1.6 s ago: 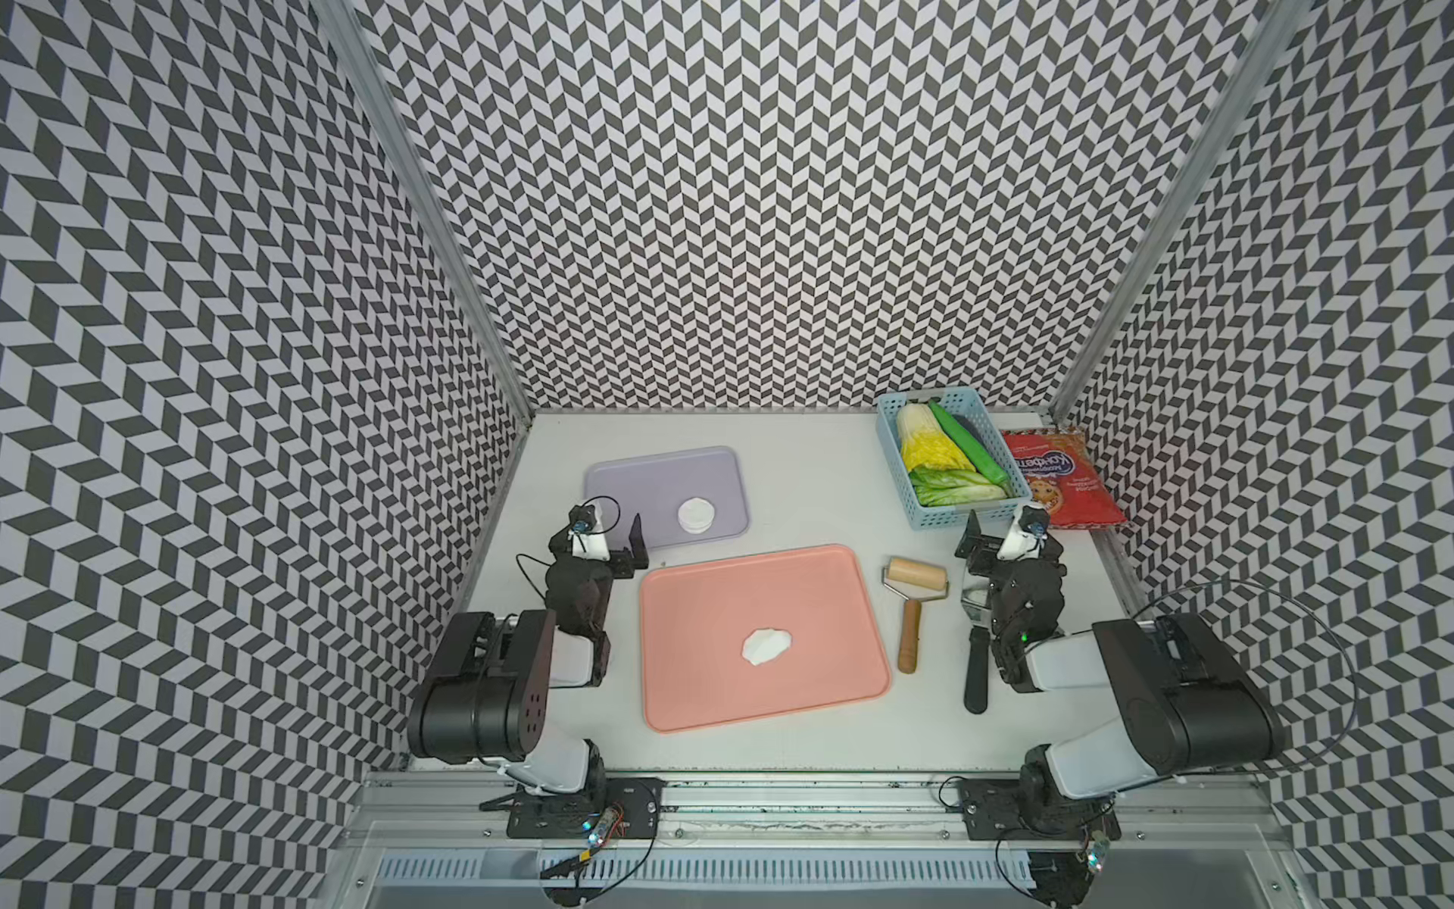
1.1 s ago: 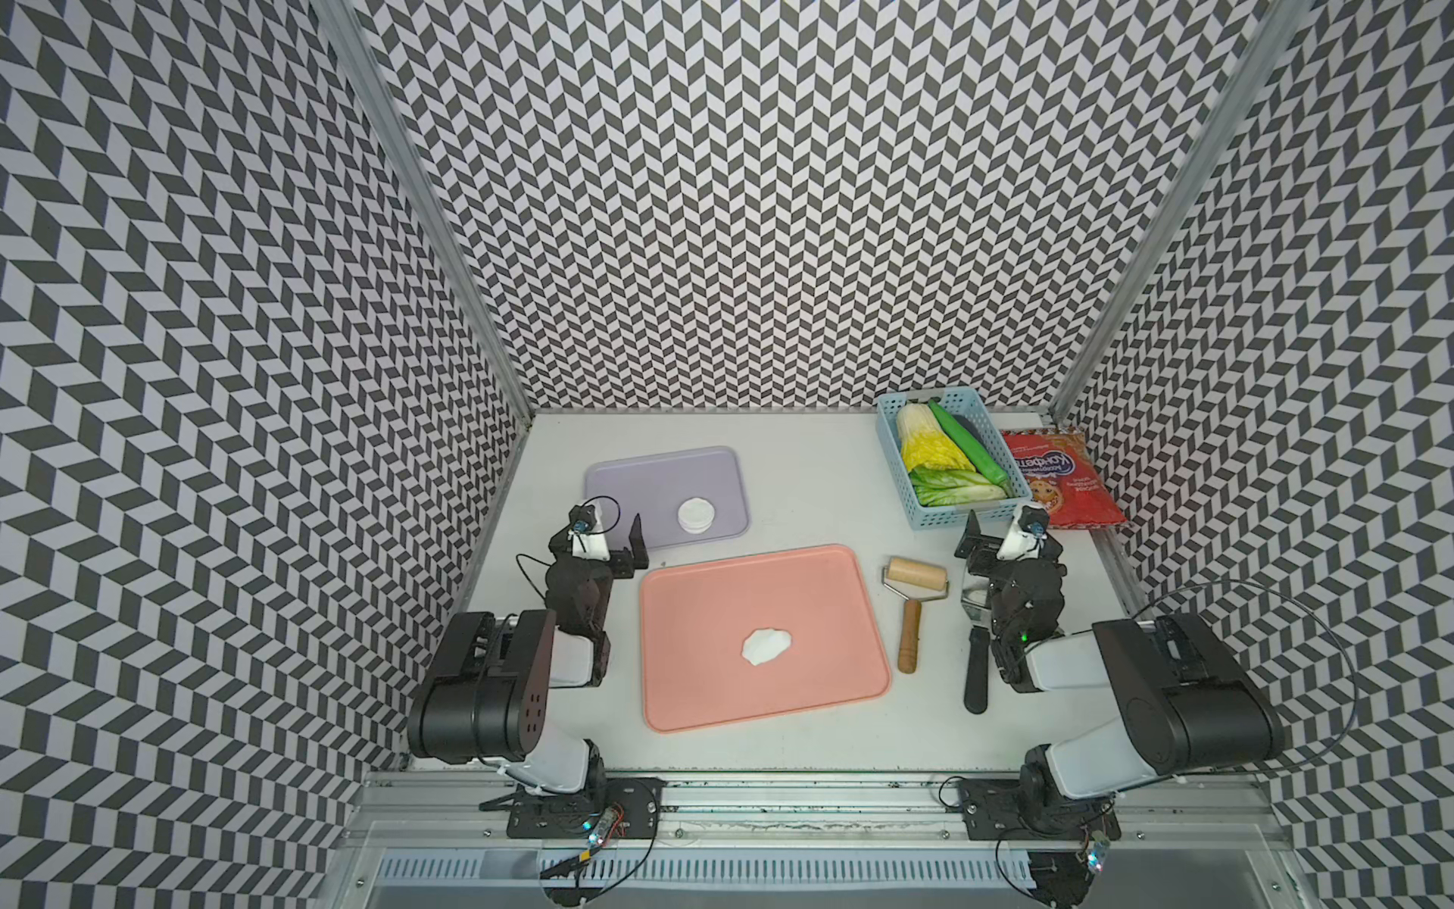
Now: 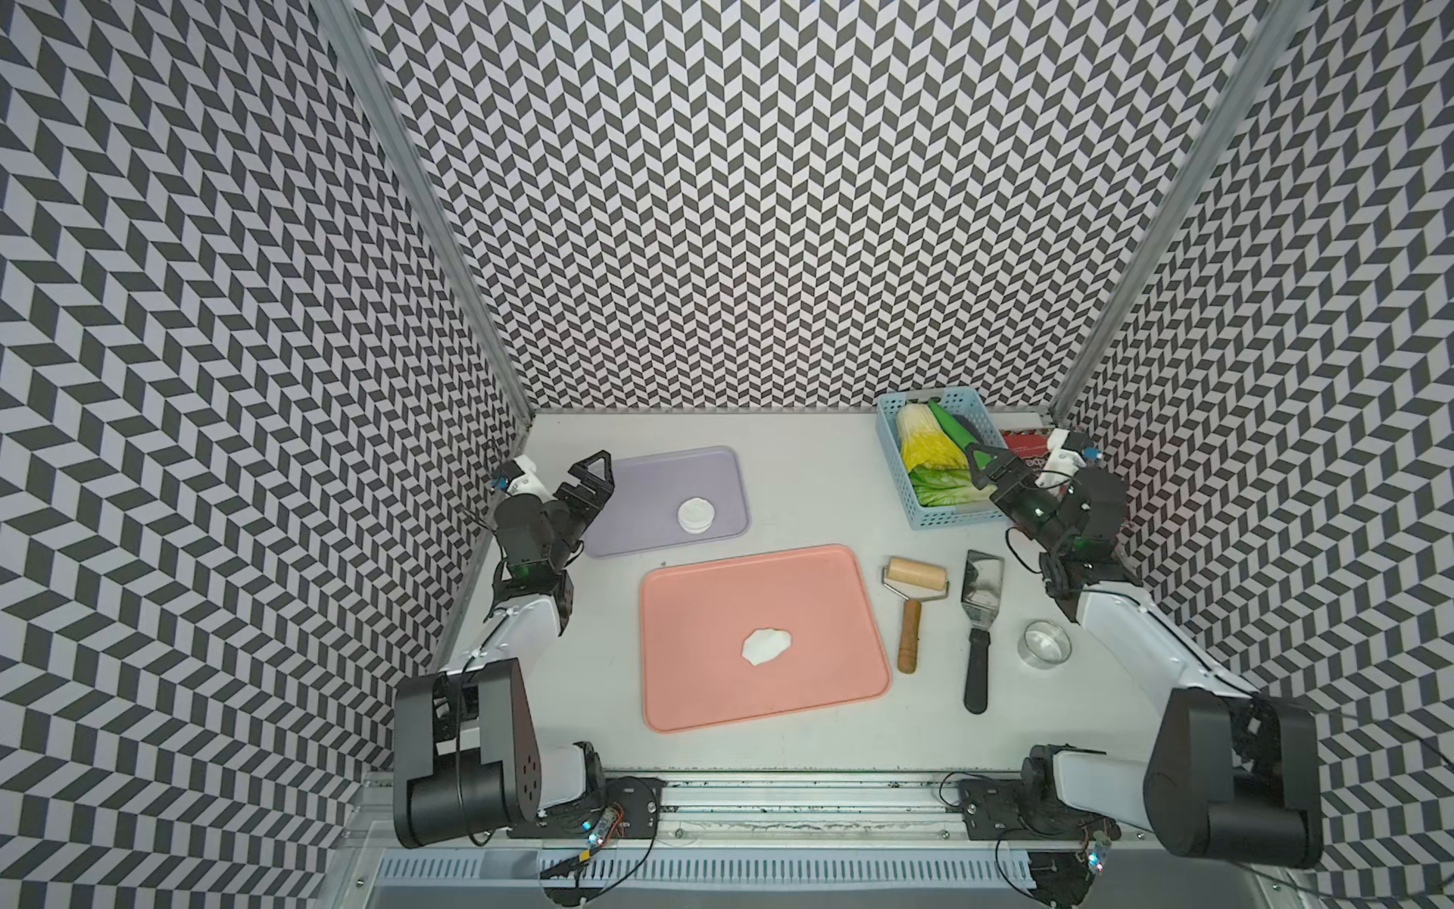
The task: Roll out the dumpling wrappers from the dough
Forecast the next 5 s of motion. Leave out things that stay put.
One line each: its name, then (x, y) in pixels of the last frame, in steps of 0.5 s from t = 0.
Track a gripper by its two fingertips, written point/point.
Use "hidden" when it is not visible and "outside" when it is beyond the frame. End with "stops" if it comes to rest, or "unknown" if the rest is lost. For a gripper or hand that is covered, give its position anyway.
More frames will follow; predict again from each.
wooden dough roller: (913, 602) (913, 602) (913, 602) (913, 602) (911, 602) (909, 602) (903, 577) (881, 551) (843, 532) (843, 524) (837, 507)
robot's left gripper: (583, 485)/(605, 453) (653, 502)/(673, 488) (644, 576)/(669, 561) (641, 617)/(662, 603) (646, 627)/(667, 612) (656, 616)/(678, 602) (677, 571)/(698, 560) (749, 515)/(771, 511) (813, 514)/(831, 515) (839, 512)/(840, 513) (825, 492)/(826, 492)
robot's right gripper: (969, 446)/(995, 471) (906, 487)/(933, 501) (904, 560)/(939, 569) (896, 600)/(931, 608) (895, 614)/(929, 621) (893, 621)/(915, 624) (901, 614)/(916, 616) (865, 571)/(878, 569) (831, 559)/(844, 556) (836, 554)/(849, 551) (835, 550)/(868, 542)

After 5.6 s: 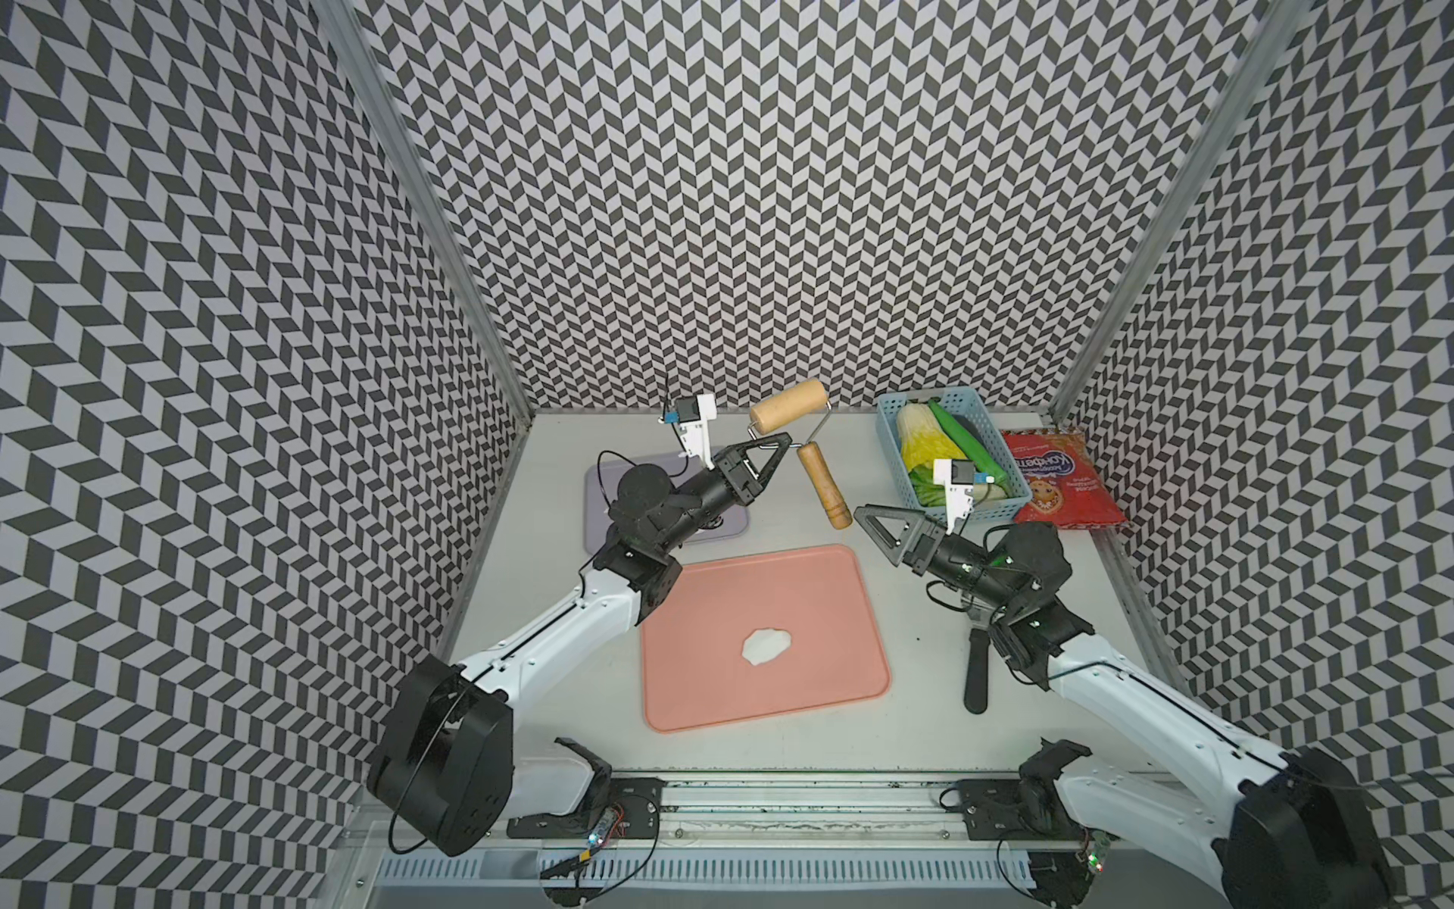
wooden dough roller: (804, 441) (793, 415) (789, 408) (788, 407) (803, 416) (827, 431) (852, 445) (857, 497) (860, 533) (850, 559) (846, 572)
pink tray: (763, 634) (763, 634) (763, 634) (763, 634) (763, 634) (763, 634) (763, 634) (763, 634) (767, 634) (791, 614) (806, 600)
white dough piece: (766, 645) (766, 645) (766, 645) (766, 645) (766, 645) (766, 645) (766, 645) (766, 645) (770, 644) (794, 621) (809, 607)
robot's left gripper: (788, 435)/(789, 435) (775, 411)/(776, 411) (771, 405)/(772, 405) (769, 409)/(769, 409) (774, 413)/(775, 412) (774, 429)/(789, 425) (703, 471)/(732, 456) (620, 621)/(653, 593) (636, 630)/(654, 616) (682, 606)/(685, 604) (681, 613)/(701, 605)
robot's right gripper: (854, 513)/(861, 511) (843, 499)/(829, 494) (838, 462)/(828, 462) (832, 452)/(824, 455) (828, 448)/(822, 452) (829, 451)/(827, 456) (877, 469)/(881, 474) (883, 508)/(891, 511) (887, 529)/(896, 532) (873, 552)/(883, 553) (870, 560)/(881, 560)

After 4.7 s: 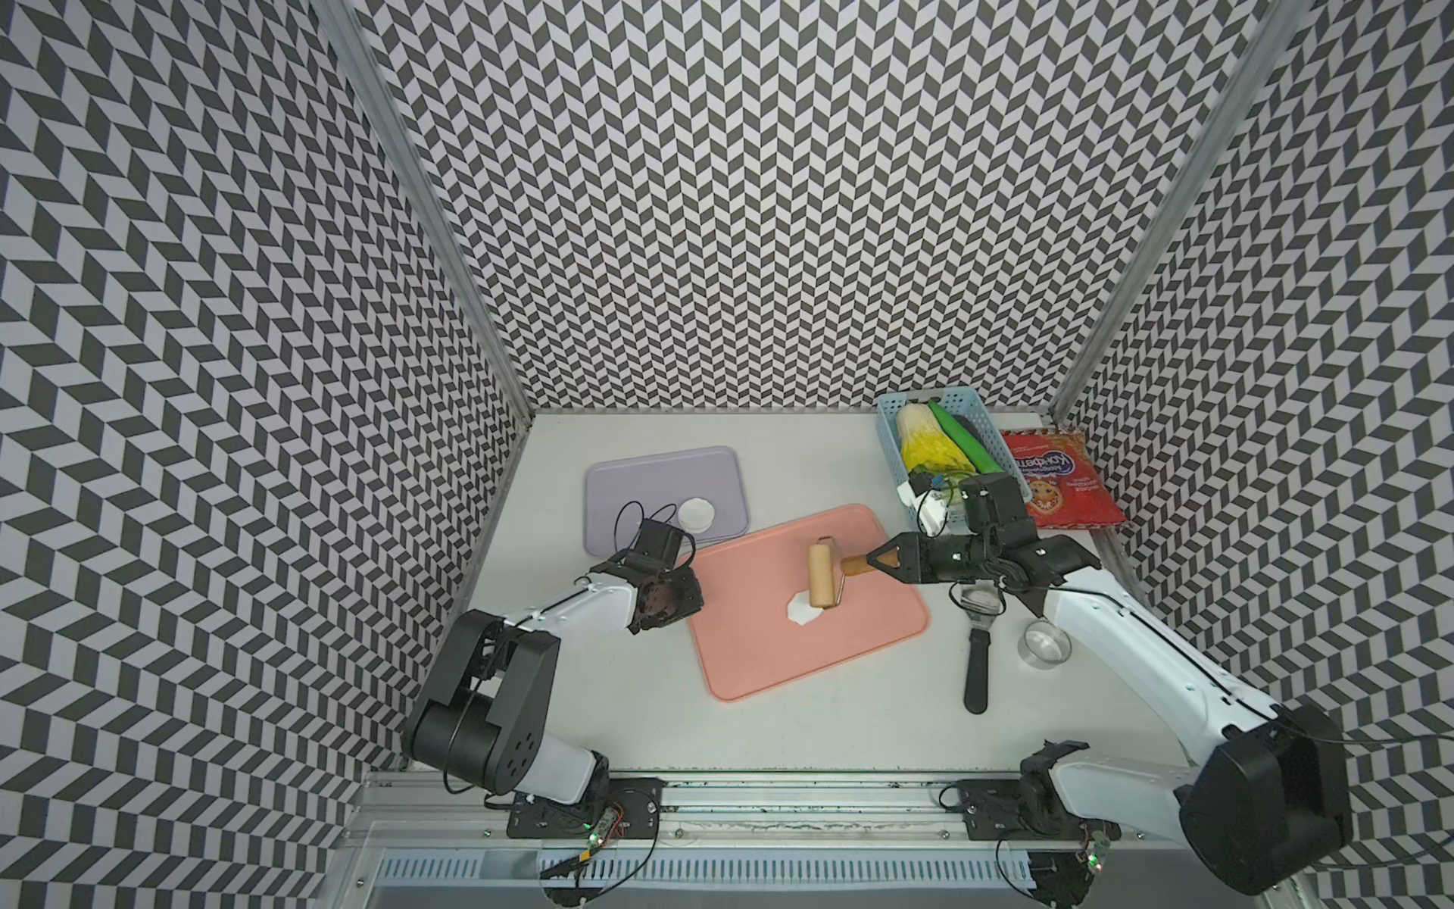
wooden dough roller: (843, 570) (847, 573) (850, 575) (847, 591) (838, 602) (844, 600) (839, 600) (834, 596) (821, 595) (850, 589) (852, 586)
robot's right gripper: (868, 558)/(879, 559) (869, 561)/(880, 562) (870, 562)/(881, 562) (867, 577)/(878, 576) (859, 582)/(870, 582) (860, 580)/(873, 579) (856, 577)/(869, 577) (854, 579)/(866, 578) (844, 582)/(855, 582) (875, 573)/(887, 575) (876, 577)/(888, 578)

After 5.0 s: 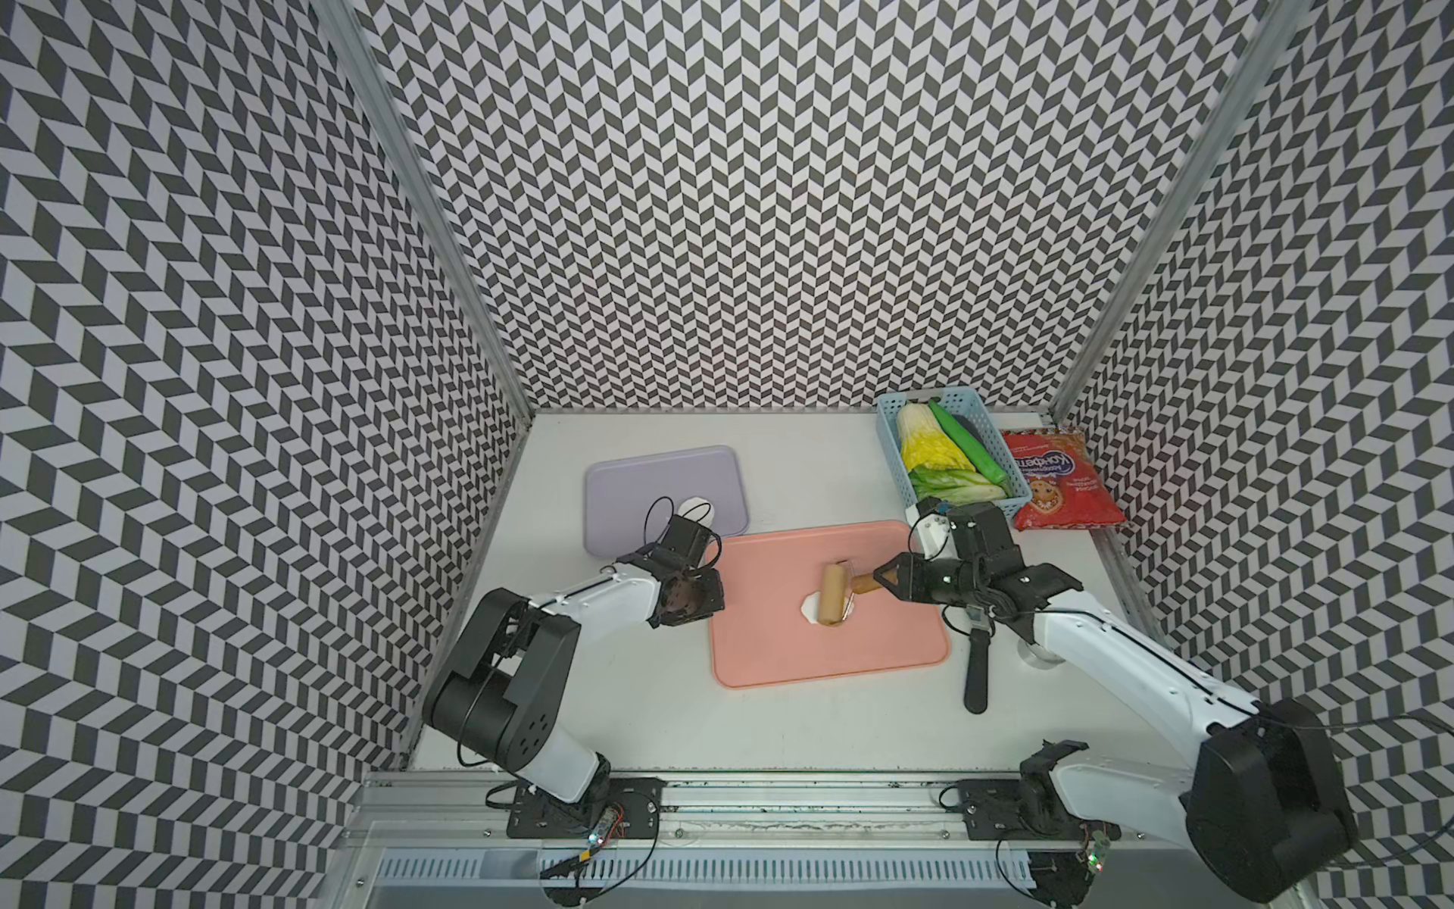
wooden dough roller: (852, 586) (862, 578) (871, 570) (876, 567) (857, 584) (853, 587) (859, 582) (865, 579) (868, 577) (854, 565) (839, 559)
white dough piece: (827, 607) (826, 604) (825, 600) (824, 597) (823, 596) (824, 591) (828, 583) (833, 577) (835, 572) (821, 566) (812, 564)
robot's right gripper: (876, 577)/(888, 578) (870, 573)/(882, 575) (906, 569)/(919, 573) (895, 541)/(907, 543) (877, 579)/(888, 583) (868, 576)/(879, 579) (869, 573)/(880, 576) (891, 571)/(903, 575) (897, 569)/(909, 573) (878, 564)/(889, 568) (865, 558)/(876, 562)

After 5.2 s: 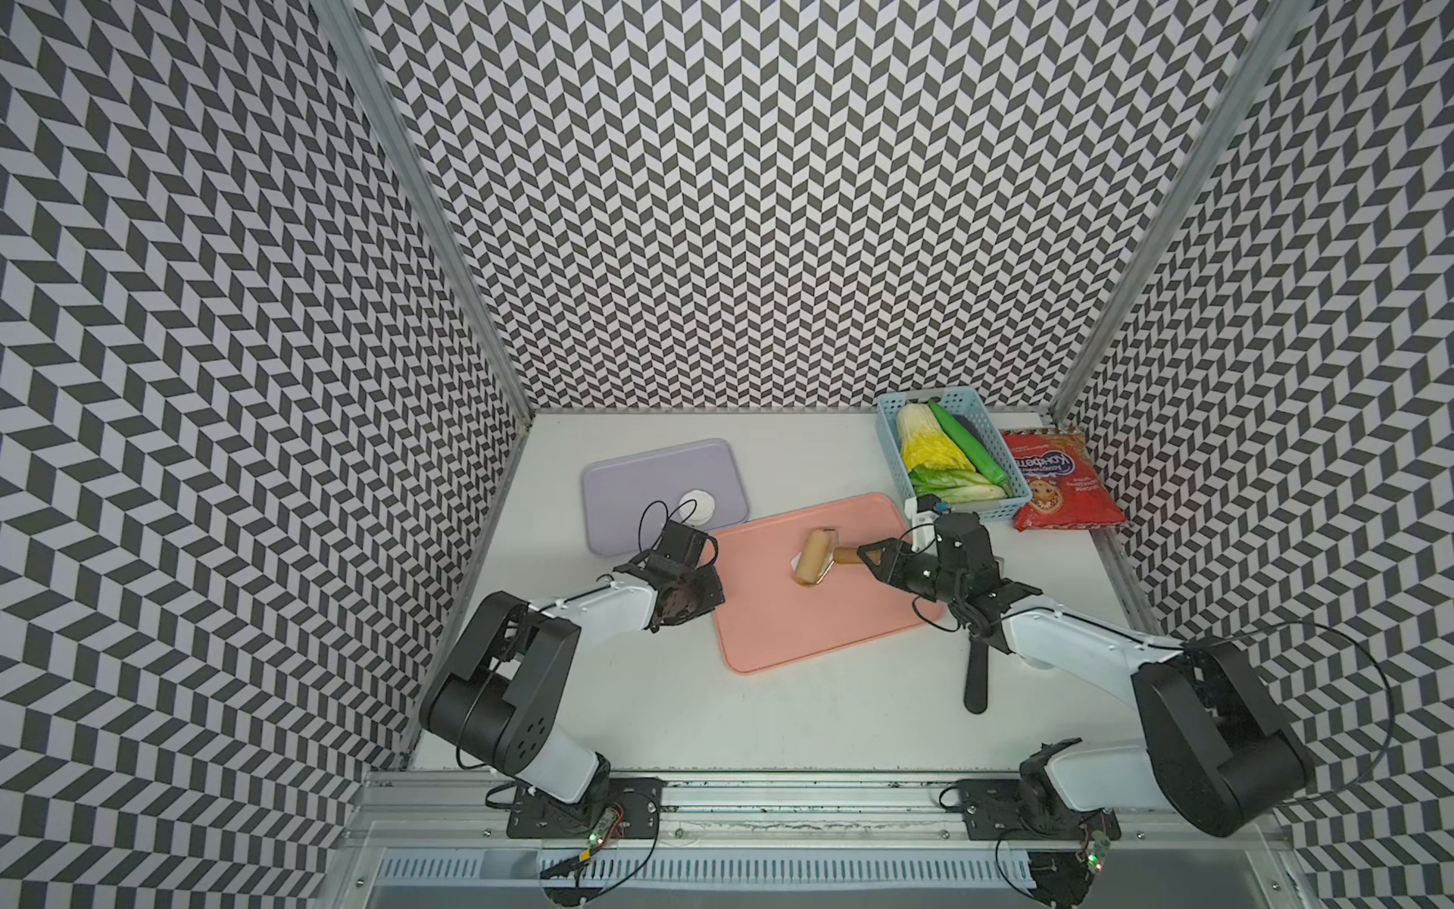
wooden dough roller: (834, 557) (825, 548) (854, 552) (866, 551) (875, 550) (863, 550) (861, 536) (862, 554) (854, 542) (847, 529) (857, 549)
white dough piece: (809, 564) (807, 554) (825, 552) (839, 548) (847, 545) (832, 550) (825, 554) (832, 547) stops
robot's right gripper: (862, 555)/(872, 560) (851, 548)/(861, 552) (882, 552)/(893, 557) (899, 553)/(909, 559) (903, 546)/(914, 552) (882, 542)/(894, 545) (881, 529)/(892, 532) (881, 550)/(892, 557) (866, 505)/(877, 509) (866, 525)/(878, 529) (884, 544)/(895, 551)

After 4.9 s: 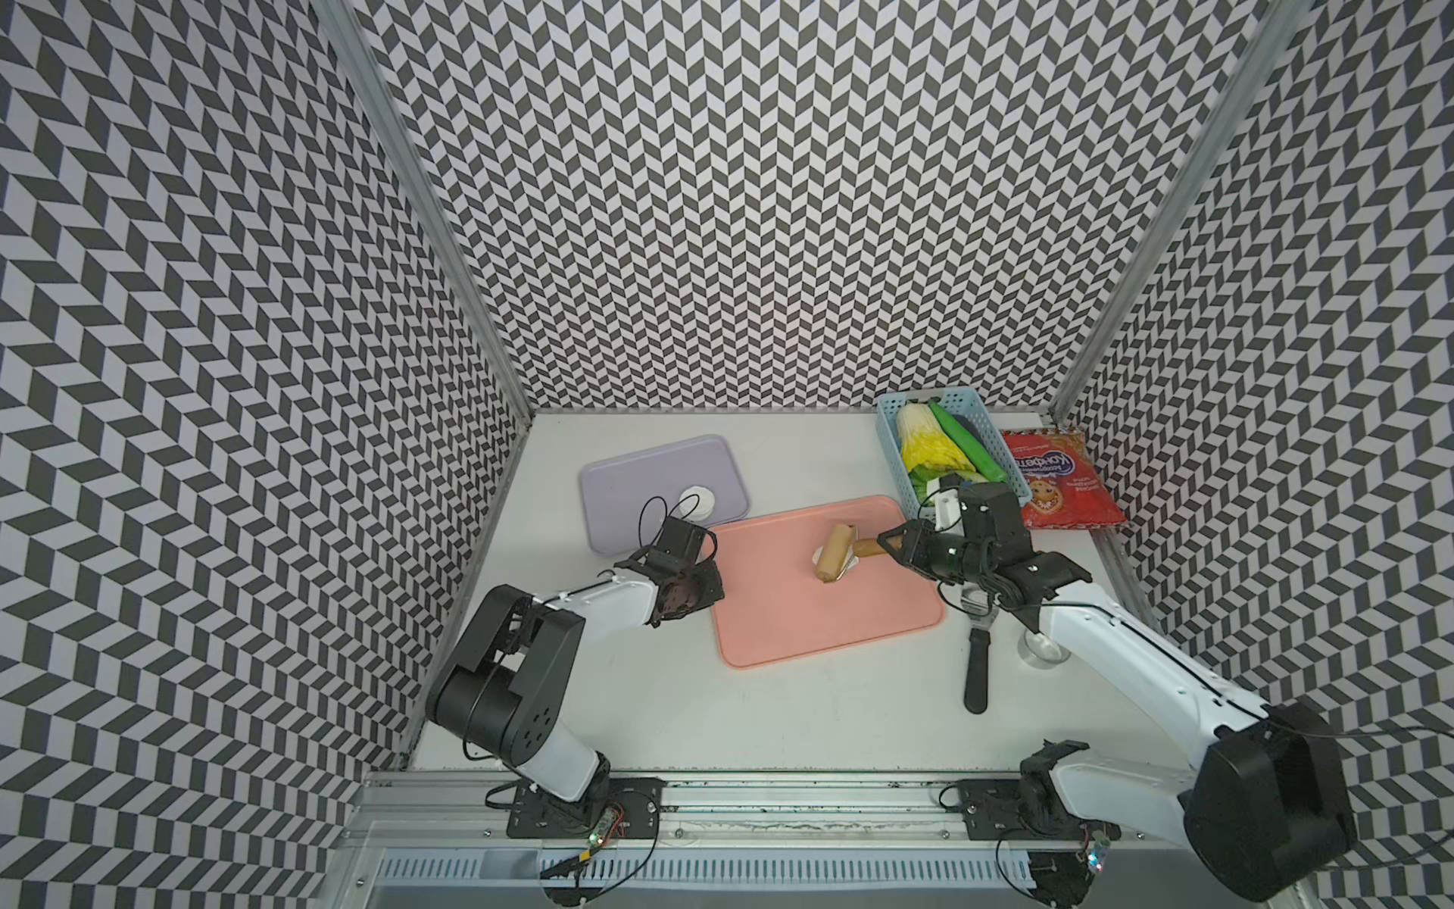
wooden dough roller: (854, 548) (870, 552) (871, 559) (866, 547) (859, 534) (860, 545) (875, 560) (889, 566) (897, 565) (873, 558) (859, 554)
robot's right gripper: (879, 539)/(890, 545) (894, 543)/(905, 552) (893, 560)/(902, 569) (890, 531)/(899, 540) (875, 549)/(885, 557) (869, 547)/(879, 554) (908, 566)/(917, 574) (921, 572)/(930, 581) (921, 550)/(932, 557) (879, 539)/(889, 545) (891, 557)/(901, 564)

